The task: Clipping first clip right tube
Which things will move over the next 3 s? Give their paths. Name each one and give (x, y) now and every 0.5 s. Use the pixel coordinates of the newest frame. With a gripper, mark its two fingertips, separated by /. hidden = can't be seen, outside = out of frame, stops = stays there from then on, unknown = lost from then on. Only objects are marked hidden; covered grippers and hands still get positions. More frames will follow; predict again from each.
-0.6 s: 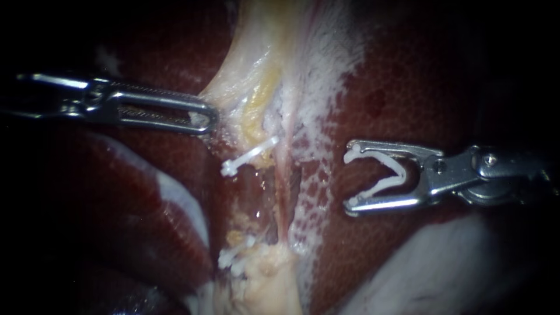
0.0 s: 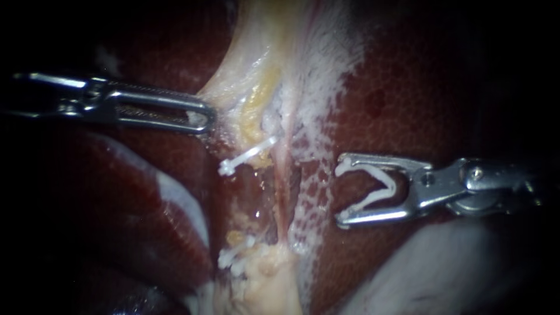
white surgical clip: (367, 189) (329, 208) (290, 227) (282, 237) (274, 246) (267, 256) (265, 246)
pale gallbladder tissue: (253, 77) (242, 72) (231, 66) stops
left gripper: (213, 123)/(211, 114) (193, 107)/(191, 98) (173, 91)/(171, 82) (174, 93)/(172, 84) (176, 95)/(173, 86) stops
right gripper: (339, 158)/(336, 221) (302, 179)/(297, 239) (266, 200)/(259, 257) (259, 210)/(251, 266) (251, 220)/(243, 275) (244, 230)/(235, 283) (238, 237)/(231, 259)

